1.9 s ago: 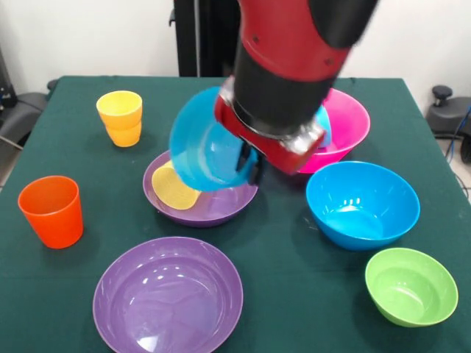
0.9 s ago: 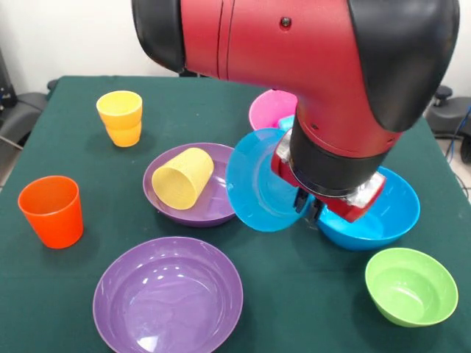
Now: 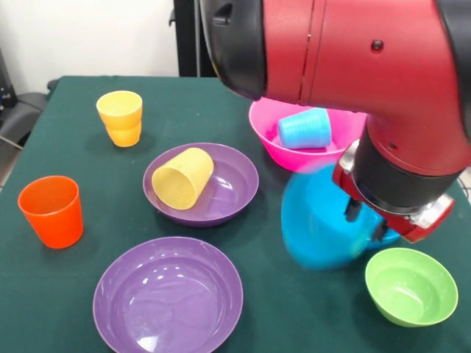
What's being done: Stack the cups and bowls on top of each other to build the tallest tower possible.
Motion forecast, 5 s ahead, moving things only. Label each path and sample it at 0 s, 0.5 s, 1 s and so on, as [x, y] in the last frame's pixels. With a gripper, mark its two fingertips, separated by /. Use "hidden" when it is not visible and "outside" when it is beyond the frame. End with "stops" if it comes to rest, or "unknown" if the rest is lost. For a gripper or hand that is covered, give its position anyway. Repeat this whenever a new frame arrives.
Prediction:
translucent blue bowl: [329, 215] [293, 259] [271, 285] stops
gripper: [367, 236]/[360, 230] [386, 247]/[356, 222] [381, 246]/[353, 221] [328, 226]/[304, 198] [287, 177]/[266, 148] [233, 148]/[213, 119] [180, 162]/[163, 136] [170, 148]/[155, 123] [172, 146]/[157, 123] [177, 164]/[163, 143] [184, 169]/[170, 149]

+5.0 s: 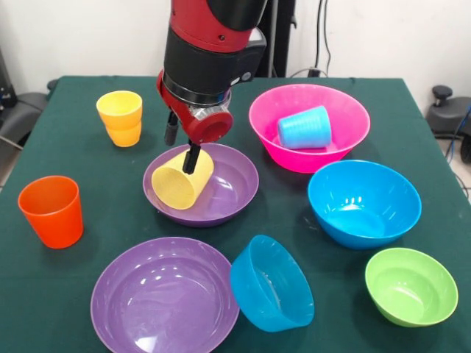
gripper: [184, 169]/[170, 149] [184, 170]/[170, 149] [183, 173]/[169, 152] [201, 177]/[187, 155] [206, 181]/[192, 158] [201, 187]/[187, 164] [192, 188]/[177, 164] [194, 165]/[182, 138] [199, 142]/[197, 114] [195, 132]/[197, 104] [193, 129]/[196, 102]

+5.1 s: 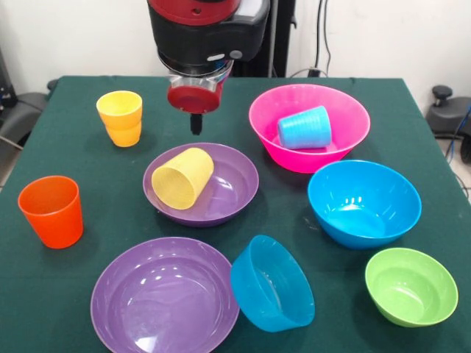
pale yellow cup: [183, 179] [183, 179] [183, 179] [183, 179] [183, 179] [187, 178] [191, 172] [191, 161] [188, 144] [184, 154] [179, 160]
gripper: [192, 128]/[195, 101] [167, 149]/[171, 124] [130, 180]/[137, 156] [132, 184]/[138, 160] [159, 179]/[163, 155] [177, 174]/[180, 149] [188, 160]/[190, 136] [195, 127]/[195, 119] [188, 118]/[188, 118] [183, 130]/[183, 130] [173, 147]/[173, 147]

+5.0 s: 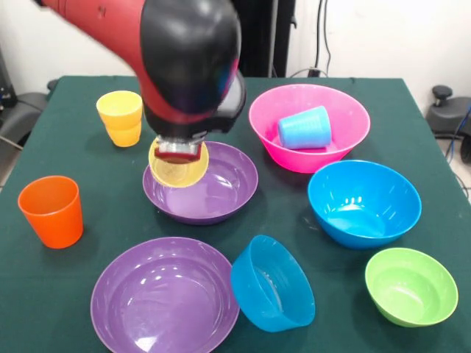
pale yellow cup: [179, 160] [180, 122] [177, 110] [151, 152] [157, 154] [170, 147] [184, 136] [191, 123] [190, 117] [175, 120] [169, 118]
gripper: [173, 147]/[173, 147] [175, 108]/[175, 108] [173, 101]/[173, 101] [144, 148]/[144, 148] [148, 153]/[148, 153] [159, 142]/[159, 142] [175, 134]/[175, 134] [183, 120]/[183, 120] [182, 113]/[182, 113] [164, 116]/[164, 116] [154, 115]/[154, 115]

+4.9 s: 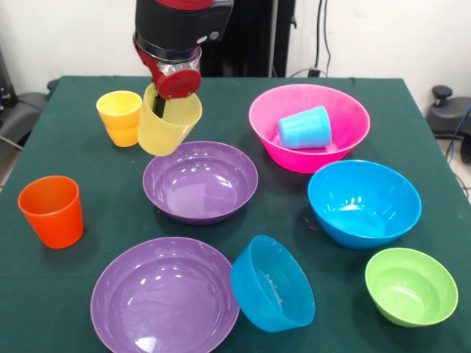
pale yellow cup: [168, 118] [173, 118] [192, 119] [199, 126] [204, 139] [207, 161] [211, 162] [214, 162] [215, 162] [222, 161] [224, 156]
gripper: [154, 115]/[154, 115] [159, 114]/[159, 114] [175, 116]/[175, 116] [188, 117]/[188, 117] [190, 132]/[190, 132] [192, 155]/[192, 155] [197, 160]/[197, 160] [202, 160]/[202, 160] [202, 160]/[202, 160] [208, 159]/[208, 159] [210, 157]/[210, 157]

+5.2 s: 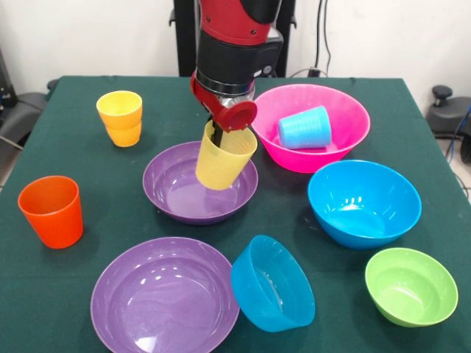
pale yellow cup: [225, 154] [220, 152] [206, 148] [192, 148] [190, 156] [184, 163] [190, 166] [203, 167] [212, 168] stops
gripper: [210, 153]/[210, 153] [206, 149]/[206, 149] [192, 147]/[192, 147] [179, 144]/[179, 144] [178, 155]/[178, 155] [173, 160]/[173, 160] [179, 162]/[179, 162] [195, 164]/[195, 164] [206, 165]/[206, 165] [215, 172]/[206, 157] [221, 166]/[210, 151]

